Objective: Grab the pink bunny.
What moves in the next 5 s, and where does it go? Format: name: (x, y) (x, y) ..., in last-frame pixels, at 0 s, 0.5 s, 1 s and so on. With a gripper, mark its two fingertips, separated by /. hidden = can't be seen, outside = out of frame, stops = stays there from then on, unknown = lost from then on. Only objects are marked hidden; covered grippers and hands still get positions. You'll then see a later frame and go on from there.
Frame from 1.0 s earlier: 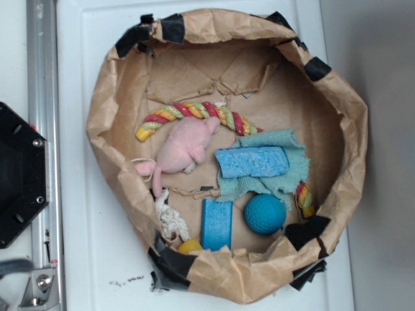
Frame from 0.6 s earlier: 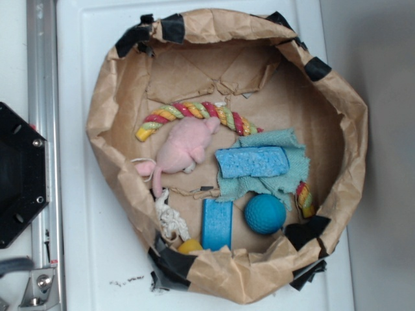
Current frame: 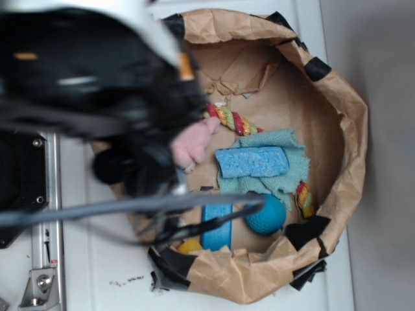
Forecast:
pink plush bunny: (180, 150) (180, 150) (180, 150) (190, 146) (194, 143) (170, 139) (165, 139) stops
multicolored twisted rope: (228, 139) (228, 139) (228, 139) (233, 133) (237, 132) (230, 133) stops
light blue sponge: (252, 162) (252, 162) (252, 162) (259, 158) (263, 155) (258, 155) stops
teal cloth: (265, 167) (265, 167) (265, 167) (271, 163) (275, 161) (270, 161) stops
robot's right gripper: (141, 111)/(154, 199) (183, 106)/(194, 171) (172, 113)/(189, 167) (190, 112)/(207, 162) (195, 117)/(210, 161) (179, 117)/(190, 162) (192, 107)/(193, 138) (203, 97)/(203, 132) (183, 104)/(188, 165) (181, 116)/(186, 173) (175, 119)/(186, 170)

